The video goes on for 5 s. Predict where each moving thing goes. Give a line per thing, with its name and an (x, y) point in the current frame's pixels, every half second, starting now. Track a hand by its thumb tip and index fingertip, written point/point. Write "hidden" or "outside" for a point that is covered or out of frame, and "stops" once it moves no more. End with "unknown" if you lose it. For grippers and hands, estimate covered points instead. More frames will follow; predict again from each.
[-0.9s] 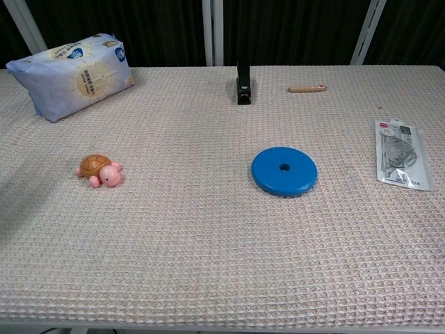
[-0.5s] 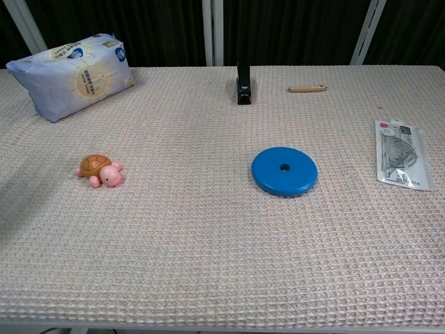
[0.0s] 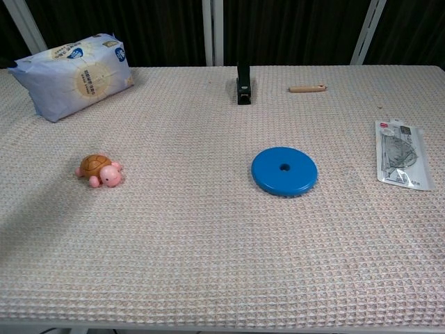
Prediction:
pink toy turtle with brown shell: (99, 170) (99, 170) (99, 170) (99, 170) (99, 170) (99, 171) (103, 170) (108, 168) (107, 168) (103, 167) (118, 166)
left robot hand: (0, 129)/(17, 66) (69, 179)/(100, 132) (82, 177)/(106, 143) (92, 174)/(106, 153) (97, 173)/(100, 160) (92, 177)/(113, 144) (88, 175)/(106, 148) (96, 174)/(113, 150) (100, 176)/(106, 158) (98, 175)/(99, 151) (83, 168)/(113, 116)

